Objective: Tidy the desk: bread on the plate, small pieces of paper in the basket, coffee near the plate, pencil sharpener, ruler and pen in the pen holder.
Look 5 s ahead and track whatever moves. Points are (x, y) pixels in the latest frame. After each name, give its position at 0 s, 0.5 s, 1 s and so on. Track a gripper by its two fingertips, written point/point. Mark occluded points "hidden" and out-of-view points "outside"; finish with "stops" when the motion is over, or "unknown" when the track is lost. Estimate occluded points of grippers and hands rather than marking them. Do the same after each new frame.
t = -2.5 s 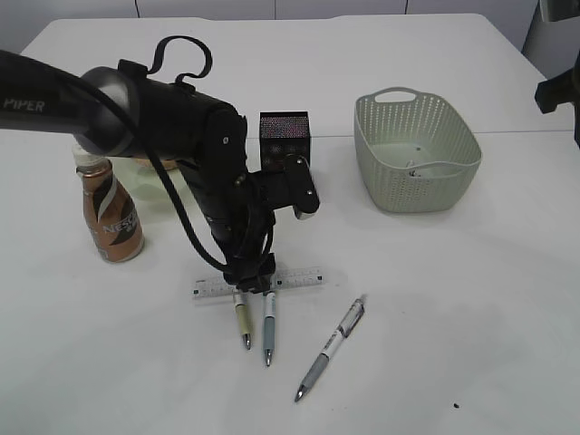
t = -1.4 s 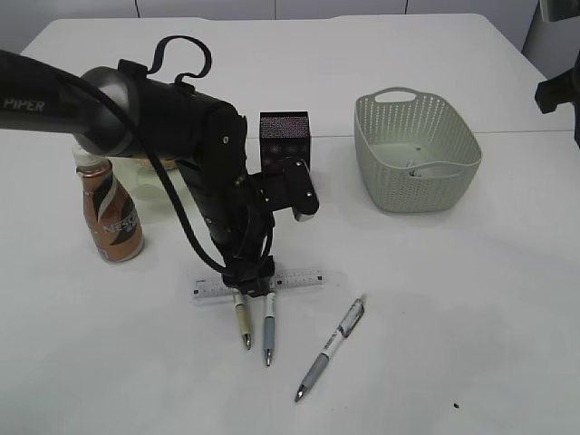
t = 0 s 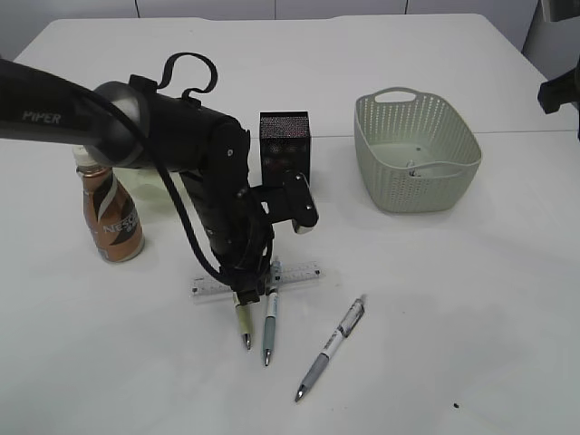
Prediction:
clear plastic ruler: (256, 279) (257, 275) (270, 240) (291, 192) (311, 122) (323, 50) (336, 27) (304, 25) (296, 48) (291, 65) (290, 73)
robot's left gripper: (253, 273)/(257, 291) (254, 268)/(258, 285) (256, 251)/(265, 266) (293, 186)/(312, 191) (306, 138)/(327, 139) (319, 40)/(339, 44) (339, 24)/(358, 28) (299, 26)/(317, 28) (294, 61)/(311, 63) (286, 67)/(302, 69) (284, 75)/(301, 77)

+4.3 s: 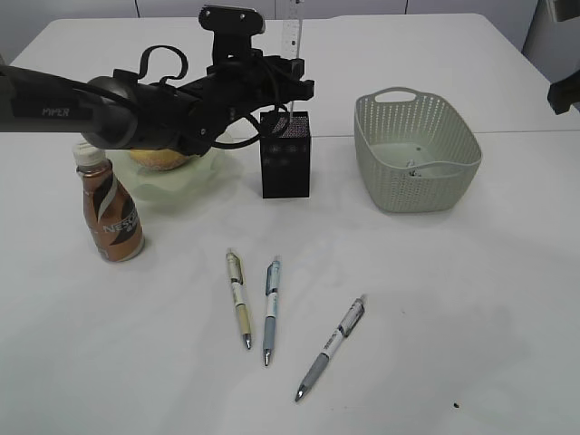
clear plastic ruler: (292, 61) (291, 69) (289, 78) (289, 92) (296, 123) (300, 140) stops
robot's left gripper: (286, 63)/(303, 65) (285, 72)/(301, 74) (284, 80)/(300, 83) (282, 86)/(299, 89) (280, 86)/(301, 89) (275, 65)/(297, 67) (258, 82)/(283, 88) (265, 180)/(290, 188) (317, 270)/(346, 287) (311, 316)/(338, 338) (316, 318)/(343, 339)

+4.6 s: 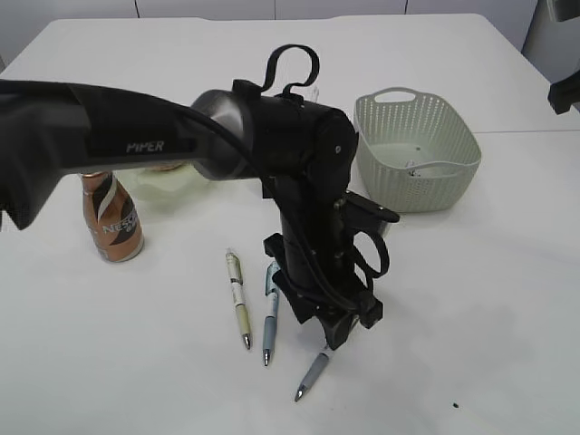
grey and white pen: (331, 347) (331, 347) (331, 347) (331, 347) (327, 344) (322, 342) (318, 342) (332, 288) (360, 220) (373, 150) (334, 82)
robot's left gripper: (311, 322)/(337, 343) (318, 317)/(344, 337) (325, 326)/(351, 348) (323, 326)/(345, 347) (322, 333)/(343, 353) (331, 340)/(335, 344) (324, 340)/(328, 344) (335, 294)/(341, 297) (365, 204)/(370, 207) (377, 154)/(381, 157) (339, 78)/(343, 80)

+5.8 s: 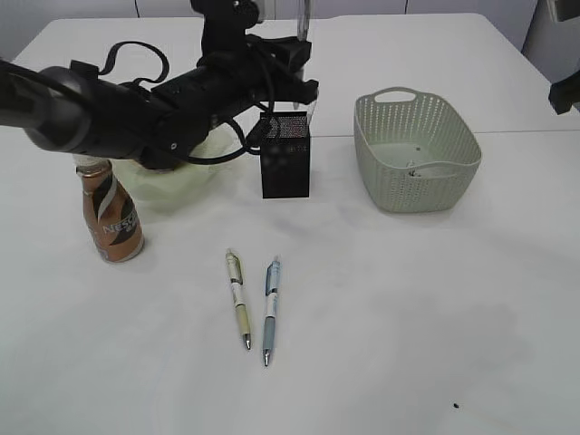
grey and white pen: (301, 52) (290, 65) (286, 69) (280, 78) (284, 115) (288, 141) stops
robot's left gripper: (302, 47)/(306, 49) (297, 65)/(302, 66) (287, 65)/(291, 67) (283, 77)/(287, 78) (278, 78)/(289, 81) (273, 76)/(289, 80) (229, 64)/(248, 67) (178, 153)/(199, 154) (190, 231)/(213, 230) (219, 271)/(240, 269) (221, 285)/(242, 284)

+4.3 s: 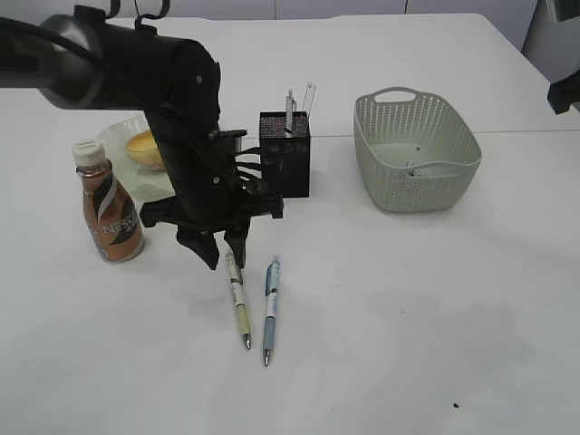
yellow-green and white pen: (238, 298) (238, 298) (238, 298) (238, 298) (238, 298) (236, 299) (230, 304) (225, 297) (224, 291) (229, 289) (232, 291)
robot's left gripper: (217, 262)/(239, 261) (221, 280)/(242, 279) (223, 282)/(244, 281) (224, 286)/(244, 285) (224, 287)/(244, 286) (224, 292)/(242, 291) (230, 295)/(236, 296) (220, 295)/(225, 296) (224, 283)/(229, 284) (234, 272)/(239, 273) (233, 283)/(239, 284)

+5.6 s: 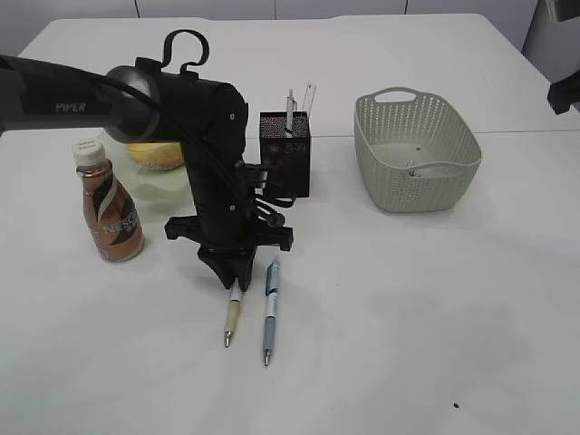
yellow-green and white pen: (237, 294) (243, 295) (247, 295) (247, 294) (244, 294) (238, 263) (227, 193) (236, 142) (249, 96) (262, 49) (272, 59)
robot's left gripper: (234, 283)/(244, 285) (231, 284)/(256, 285) (243, 291)/(267, 290) (240, 294)/(260, 294) (243, 294)/(248, 294) (228, 278)/(233, 278) (223, 196)/(228, 197) (228, 101)/(233, 102) (252, 44)/(256, 45) (263, 51)/(267, 51) (277, 61)/(280, 61)

